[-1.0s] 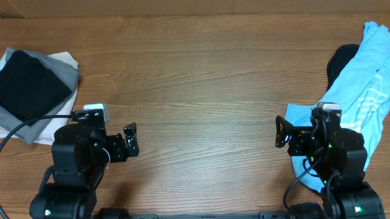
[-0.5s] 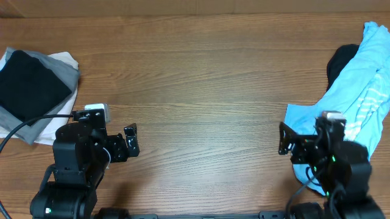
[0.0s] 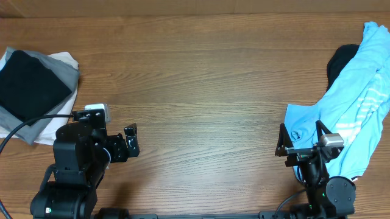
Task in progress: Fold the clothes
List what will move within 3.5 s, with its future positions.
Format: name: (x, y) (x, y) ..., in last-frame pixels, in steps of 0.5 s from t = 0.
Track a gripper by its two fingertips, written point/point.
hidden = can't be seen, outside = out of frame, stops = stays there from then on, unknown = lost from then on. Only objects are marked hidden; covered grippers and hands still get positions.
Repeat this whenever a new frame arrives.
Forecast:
robot's right gripper: (283, 124)/(317, 122) (274, 125)/(307, 122) stops

